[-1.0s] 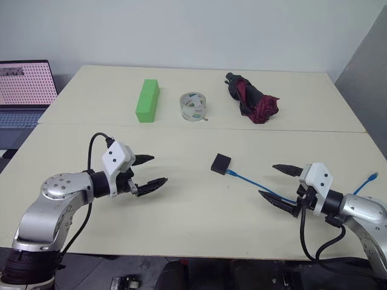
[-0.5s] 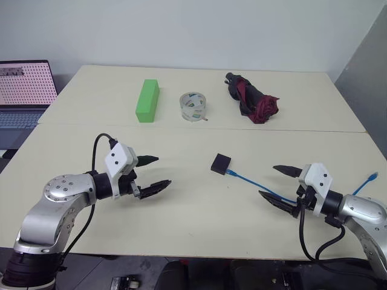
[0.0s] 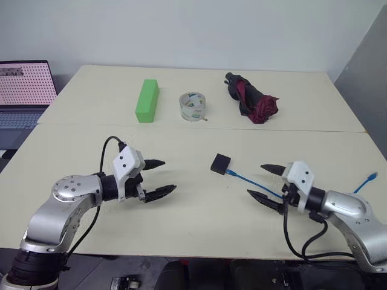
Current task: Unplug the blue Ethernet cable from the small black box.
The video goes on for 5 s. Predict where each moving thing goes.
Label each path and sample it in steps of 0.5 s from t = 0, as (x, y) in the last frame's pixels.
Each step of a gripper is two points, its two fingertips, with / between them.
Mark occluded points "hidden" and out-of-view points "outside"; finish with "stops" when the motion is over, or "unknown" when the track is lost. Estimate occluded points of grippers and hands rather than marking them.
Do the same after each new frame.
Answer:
small black box: (221, 164) (221, 164) (216, 160) (206, 157) (196, 167) (196, 166) (197, 168) (199, 170) (200, 172) (200, 175) (198, 178)
blue Ethernet cable: (302, 202) (302, 202) (301, 197) (295, 188) (288, 184) (288, 183) (289, 182) (290, 186) (290, 190) (291, 193) (294, 196)
left gripper: (165, 163)/(177, 186) (178, 172)/(186, 198) (182, 169)/(191, 190) (187, 163)/(198, 178) (197, 159)/(203, 172) (200, 166)/(203, 170) (201, 167)/(202, 172) (203, 169)/(203, 175) (203, 171)/(204, 177) (204, 173)/(204, 180) (203, 177)/(202, 184)
right gripper: (260, 166)/(247, 190) (230, 166)/(220, 182) (226, 163)/(221, 172) (217, 159)/(216, 164) (209, 165)/(209, 171) (209, 164)/(209, 170) (213, 163)/(213, 183) (215, 163)/(211, 185) (215, 166)/(211, 182) (214, 173)/(211, 183) (218, 179)/(216, 183)

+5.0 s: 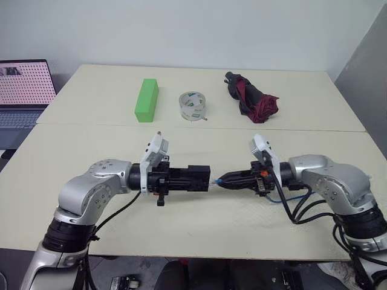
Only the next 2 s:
small black box: (198, 178) (190, 176) (183, 159) (156, 152) (140, 149)
blue Ethernet cable: (294, 196) (307, 195) (311, 192) stops
left gripper: (203, 177)/(202, 184) (195, 174)/(195, 181) (186, 157)/(189, 162) (155, 149)/(165, 152) (129, 147)/(152, 150)
right gripper: (218, 179)/(216, 183) (246, 147)/(244, 150) (263, 138)/(249, 150) (237, 143)/(226, 164) (222, 146)/(212, 172)

